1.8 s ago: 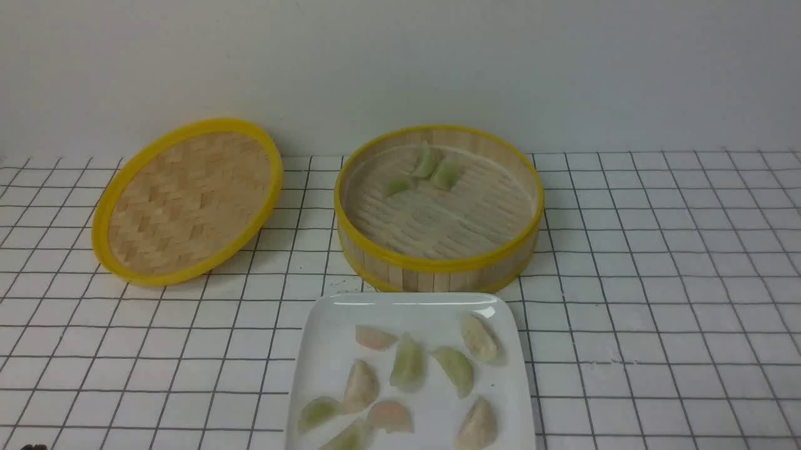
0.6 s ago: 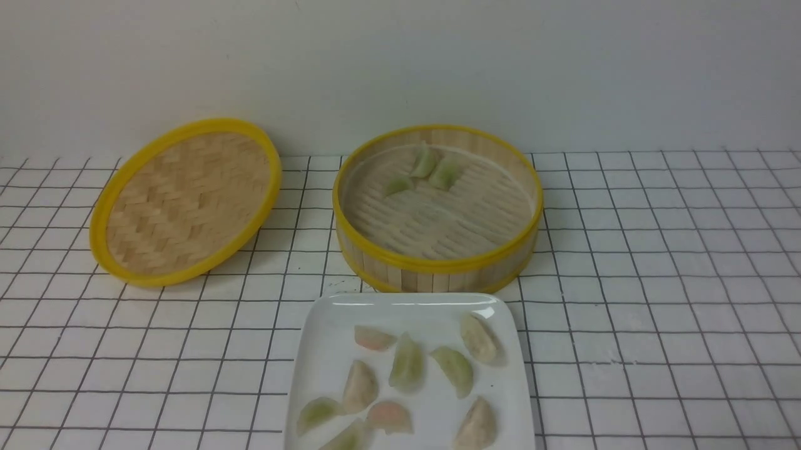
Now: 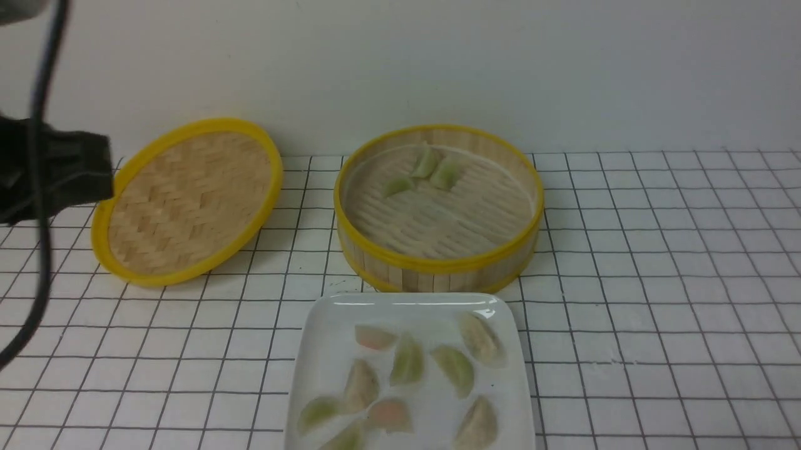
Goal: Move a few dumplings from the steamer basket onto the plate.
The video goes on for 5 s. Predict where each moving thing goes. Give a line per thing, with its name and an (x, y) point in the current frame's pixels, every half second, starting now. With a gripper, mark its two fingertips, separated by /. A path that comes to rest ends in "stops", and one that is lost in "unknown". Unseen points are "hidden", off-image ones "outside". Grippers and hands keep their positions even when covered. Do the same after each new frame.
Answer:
green dumpling: (399, 186) (399, 186) (399, 186) hidden hidden (331, 94) (298, 232) (312, 357) (325, 379) stops
robot's left gripper: (106, 188)/(106, 188) (309, 149)/(309, 149) (378, 145)/(380, 146) (382, 159)/(408, 172) (384, 171)/(393, 176) (346, 8)/(360, 13) (288, 283)/(301, 288) (311, 348)/(329, 356) (323, 295)/(348, 303) (253, 206)/(253, 206) (183, 205)/(183, 205)
robot's right gripper: outside outside outside outside outside outside outside outside (696, 86)/(697, 86) (473, 101)/(486, 101) (433, 177)/(464, 170)

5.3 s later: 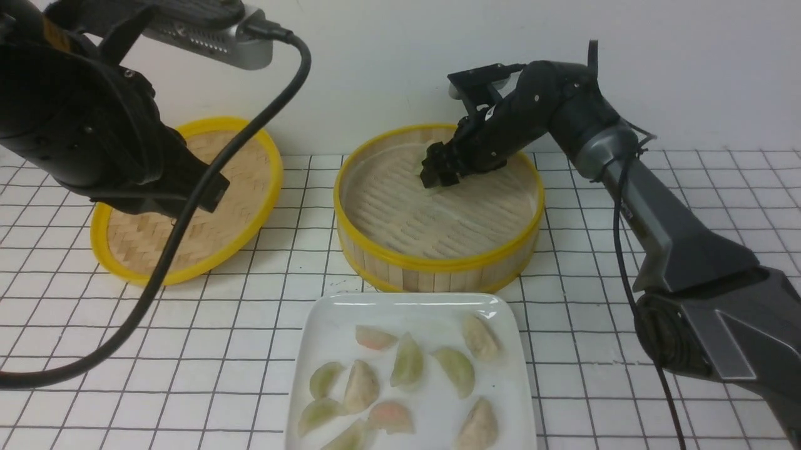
green dumpling: hidden (443, 157) (442, 59) hidden (502, 410) (465, 442) (425, 447) stops
green dumpling: hidden hidden (427, 161) (427, 161) hidden hidden (427, 161) hidden hidden hidden (404, 87)
robot's left gripper: (183, 206)/(183, 206) (183, 206)/(183, 206) (172, 201)/(172, 201) (355, 130)/(355, 130) (423, 150)/(423, 151) (432, 145)/(432, 145) (422, 143)/(439, 157) (421, 147)/(440, 162) (423, 168)/(439, 181) (411, 160)/(421, 167) (357, 57)/(371, 60)
robot's right gripper: (425, 178)/(454, 169) (431, 165)/(446, 161) (436, 33)/(456, 32) (473, 258)/(495, 248) (489, 430)/(512, 416) (474, 445)/(514, 422) outside/(510, 424) (465, 357)/(516, 316) (473, 308)/(527, 266) (479, 304)/(533, 262) (513, 285)/(566, 240)

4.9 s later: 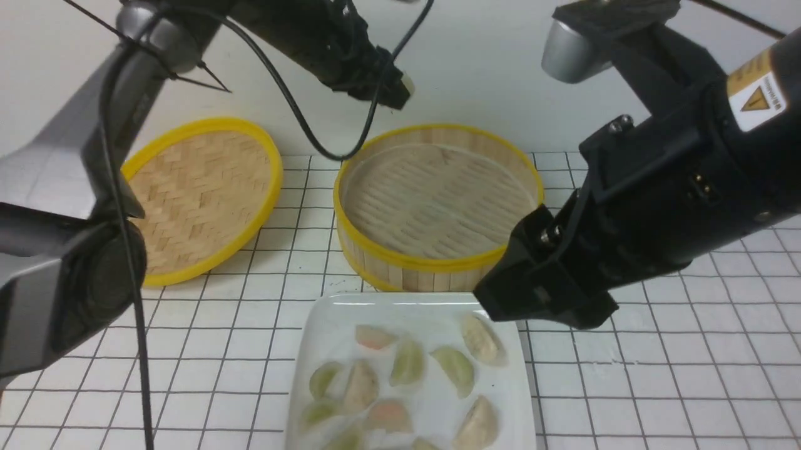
green dumpling: (404, 87) hidden hidden (431, 402) stops
robot's left gripper: (384, 90)/(396, 95) (278, 174)/(296, 179) (397, 348)/(412, 358) (410, 368)/(442, 392) (338, 212)/(338, 212) (162, 237)/(162, 237) (139, 258)/(139, 258) (125, 275)/(125, 275) (38, 430)/(38, 430) outside outside
robot's right gripper: (494, 297)/(547, 253) (618, 201)/(634, 189) (695, 155)/(695, 155) outside outside outside outside outside outside stops

